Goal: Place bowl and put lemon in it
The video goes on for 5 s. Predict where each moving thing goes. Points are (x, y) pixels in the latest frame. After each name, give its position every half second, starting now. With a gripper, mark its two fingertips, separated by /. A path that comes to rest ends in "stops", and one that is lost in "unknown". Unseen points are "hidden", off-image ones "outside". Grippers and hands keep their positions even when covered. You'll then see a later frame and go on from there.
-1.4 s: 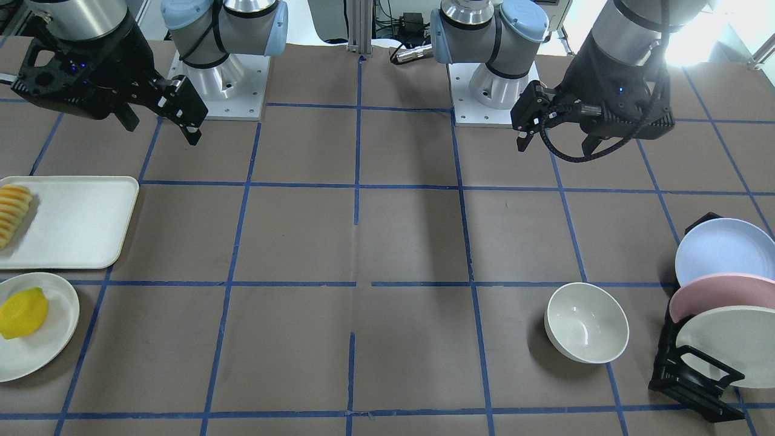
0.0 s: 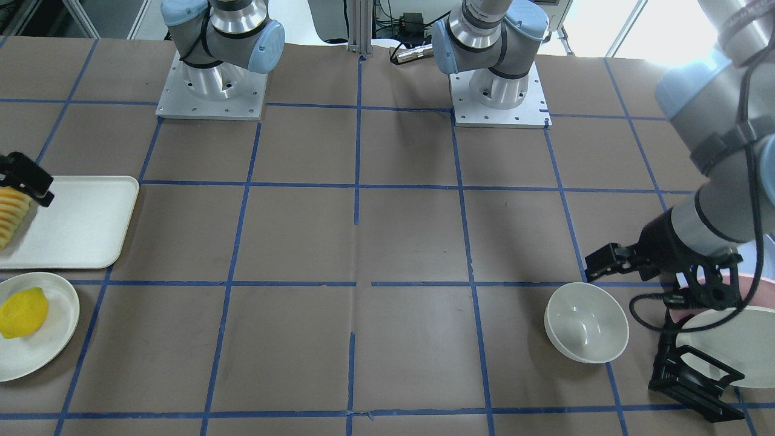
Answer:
white bowl: (586, 322) (586, 322) (586, 322) (582, 321) (566, 317) (493, 298) (421, 278) (388, 274) (371, 277) (365, 281) (362, 285)
yellow lemon: (22, 312) (22, 312) (21, 312) (17, 312) (19, 308) (47, 290) (76, 272) (152, 266) (247, 263) (287, 272) (315, 283)
robot's left gripper: (637, 273)/(588, 275) (644, 312)/(599, 311) (633, 317)/(591, 314) (621, 322)/(589, 318) (605, 320)/(605, 320) (587, 305)/(587, 305) (466, 281)/(466, 281) (411, 278)/(411, 278) (404, 279)/(404, 279) (396, 289)/(396, 289) (463, 288)/(427, 288)
robot's right gripper: (52, 199)/outside (10, 278)/outside (24, 308)/outside (43, 314)/outside (29, 313)/outside (24, 294)/outside (83, 270)/(46, 263) (182, 267)/(147, 259) (269, 265)/(235, 260) (316, 267)/(283, 263) (330, 281)/(298, 277)

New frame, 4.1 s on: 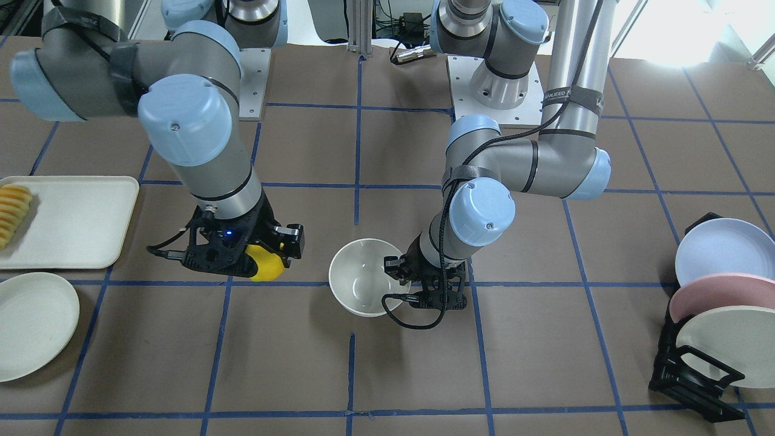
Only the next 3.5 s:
yellow lemon: (264, 263) (292, 274) (320, 285) (339, 290) (356, 293) stops
robot's left gripper: (403, 281)/(403, 281) (397, 292)/(395, 292) (483, 278)/(439, 278) (548, 210)/(493, 206) (560, 184)/(500, 177) (568, 184)/(508, 178) stops
robot's right gripper: (281, 264)/(247, 259) (321, 269)/(288, 265) (335, 283)/(303, 279) (365, 289)/(334, 288) (368, 291)/(339, 289) (370, 279)/(322, 277) (292, 238)/(238, 230) (217, 183)/(161, 172)

